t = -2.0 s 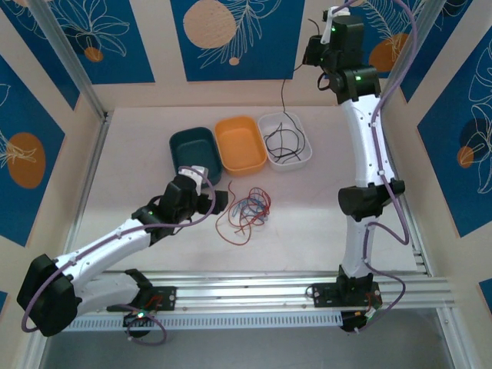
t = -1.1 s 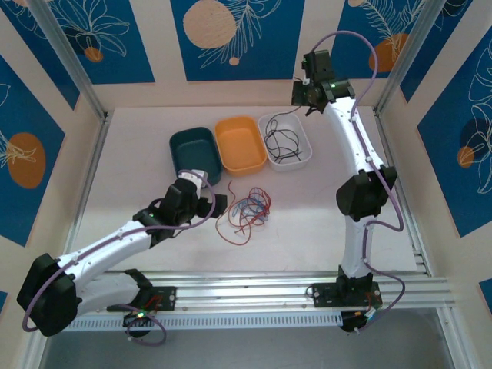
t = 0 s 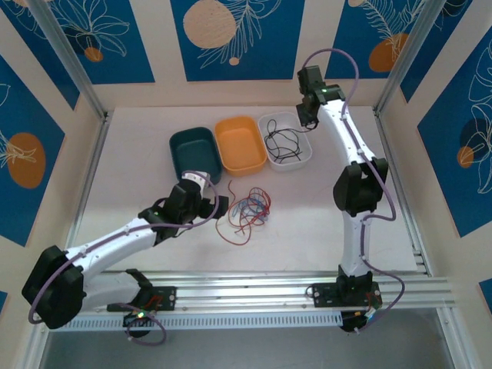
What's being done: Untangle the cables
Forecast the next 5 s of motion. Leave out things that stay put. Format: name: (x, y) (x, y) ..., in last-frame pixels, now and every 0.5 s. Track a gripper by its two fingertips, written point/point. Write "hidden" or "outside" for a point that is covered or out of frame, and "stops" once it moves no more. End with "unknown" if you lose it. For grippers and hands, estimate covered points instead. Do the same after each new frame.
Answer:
robot's left gripper: (198, 195)/(224, 200) (200, 197)/(226, 201) (200, 197)/(226, 201) (201, 198)/(226, 202) (201, 198)/(226, 201) (201, 199)/(226, 202) (203, 199)/(228, 202) (204, 197)/(229, 200) (203, 202)/(229, 203) (208, 206)/(232, 205) (207, 210)/(230, 208)
robot's right gripper: (316, 116)/(316, 116) (302, 132)/(302, 132) (293, 140)/(296, 138) (290, 140)/(298, 136) (287, 136)/(292, 135) (286, 142)/(287, 142) (294, 136)/(295, 136) (287, 135)/(300, 137) (269, 180)/(284, 181) (253, 184)/(265, 183) (250, 190)/(258, 188)

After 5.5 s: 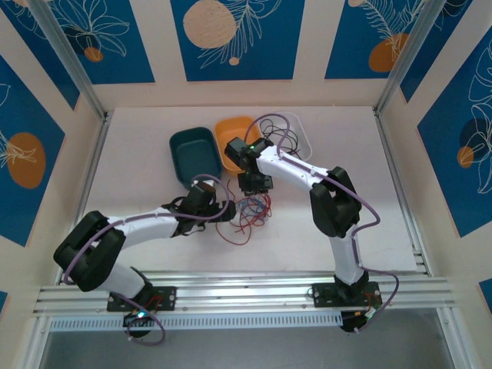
blue cable: (251, 208) (251, 204) (249, 194) (247, 180) (245, 165) (245, 149) (246, 134) (249, 131) stops
blue cable: (251, 211) (251, 209) (251, 208) (251, 207) (251, 206) (250, 202) (245, 197) (245, 199) (250, 203) (258, 198) (259, 196)
red cable: (254, 209) (254, 209) (255, 210) (256, 210) (256, 211) (257, 210) (260, 210) (267, 216) (271, 220) stops
robot's left gripper: (208, 211)/(231, 209) (209, 210)/(232, 208) (216, 208)/(235, 206) (218, 207)/(234, 206) (219, 206)/(234, 205) (219, 207)/(234, 206) (219, 207)/(234, 206) (212, 195)/(230, 194) (210, 180)/(228, 186) (238, 178)/(257, 192) (249, 163)/(267, 177)
robot's right gripper: (254, 193)/(261, 192) (253, 192)/(253, 192) (244, 174)/(244, 174) (238, 149)/(238, 149) (240, 118)/(240, 118) (238, 92)/(239, 92) (249, 71)/(249, 71) (253, 63)/(253, 63) (253, 63)/(253, 63) (246, 65)/(246, 65) (248, 64)/(248, 64)

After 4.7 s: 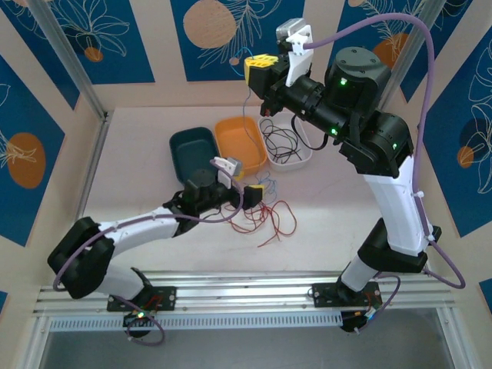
blue cable: (251, 128) (245, 129) (249, 123) (265, 108) (282, 91) (341, 104) (264, 100) (257, 108) (242, 122) (244, 137) (242, 152)
blue cable: (261, 194) (258, 198) (253, 198) (248, 199) (244, 201) (245, 208) stops
robot's left gripper: (244, 175)/(263, 187) (248, 159)/(266, 171) (253, 177)/(261, 180) (248, 199)/(253, 201) (246, 207)/(246, 207) (243, 207)/(250, 209) (230, 191)/(246, 195) (195, 189)/(221, 192) (183, 191)/(210, 193) (176, 192)/(205, 193) (176, 193)/(205, 194)
robot's right gripper: (248, 62)/(248, 62) (245, 65)/(245, 65) (255, 59)/(255, 59) (282, 40)/(282, 40) (321, 14)/(321, 14) (356, 10)/(356, 10) (285, 43)/(285, 43) (255, 49)/(256, 49) (246, 58)/(246, 58) (241, 87)/(241, 86) (241, 126)/(241, 126)

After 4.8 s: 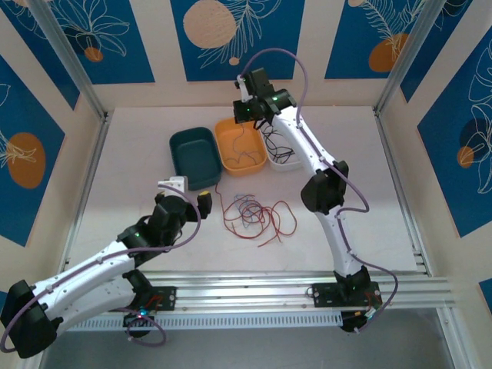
blue cable: (247, 210) (247, 210) (247, 210) (247, 210) (247, 210) (247, 210) (246, 209) (244, 204) (239, 196) (240, 192) (242, 190)
robot's left gripper: (176, 192)/(204, 193) (179, 193)/(207, 194) (181, 194)/(209, 195) (177, 193)/(205, 190) (175, 196)/(201, 190) (176, 200)/(201, 194) (177, 201)/(202, 194) (182, 199)/(207, 194) (200, 183)/(221, 184) (215, 181)/(228, 182) (226, 184)/(234, 184)
robot's right gripper: (240, 112)/(240, 112) (242, 136)/(243, 136) (241, 139)/(251, 137) (242, 151)/(255, 148) (249, 193)/(267, 193) (245, 200)/(263, 204) (247, 204)/(250, 205) (238, 192)/(238, 192) (235, 177)/(235, 177) (236, 163)/(236, 163) (236, 161)/(236, 161)

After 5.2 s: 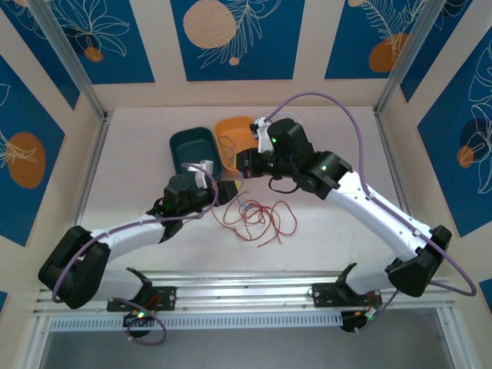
blue cable: (243, 190) (242, 185) (255, 180) (256, 174) (267, 138) (256, 115) (251, 112) (257, 118) (251, 128) (246, 139) (243, 147)
robot's left gripper: (229, 184)/(238, 183) (236, 188)/(241, 187) (217, 192)/(217, 192) (200, 190)/(204, 188) (186, 198)/(207, 192) (180, 195)/(203, 190) (176, 195)/(200, 191) (176, 195)/(200, 191) (176, 195)/(200, 191) stops
robot's right gripper: (237, 160)/(237, 160) (239, 158)/(239, 158) (280, 143)/(280, 143) (305, 142)/(305, 142) (297, 114)/(297, 114) (275, 75)/(276, 75) (253, 66)/(254, 66) (263, 64)/(263, 64) (255, 81)/(255, 81) (249, 115)/(249, 115) (243, 135)/(243, 135)

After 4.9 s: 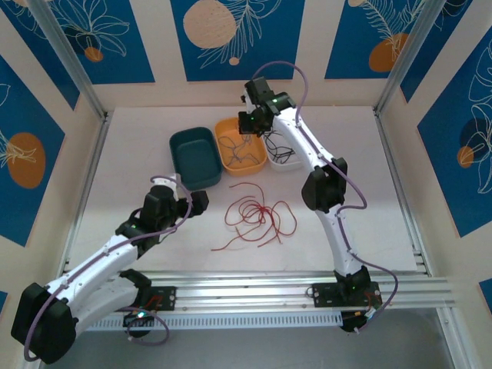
robot's left gripper: (179, 198)/(203, 194) (180, 197)/(204, 193) (181, 197)/(205, 193) (183, 195)/(207, 191) (205, 196)/(229, 197) (246, 188)/(271, 194) (262, 190)/(279, 195) (262, 195)/(273, 198) (260, 197)/(268, 200) (278, 199)/(278, 199) (294, 193)/(294, 193)
robot's right gripper: (244, 130)/(245, 130) (240, 141)/(246, 141) (242, 136)/(255, 135) (253, 143)/(281, 141) (288, 174)/(315, 182) (315, 185)/(339, 202) (326, 185)/(348, 205) (326, 186)/(347, 205) (325, 186)/(345, 205) (323, 184)/(343, 204) (319, 184)/(339, 203)

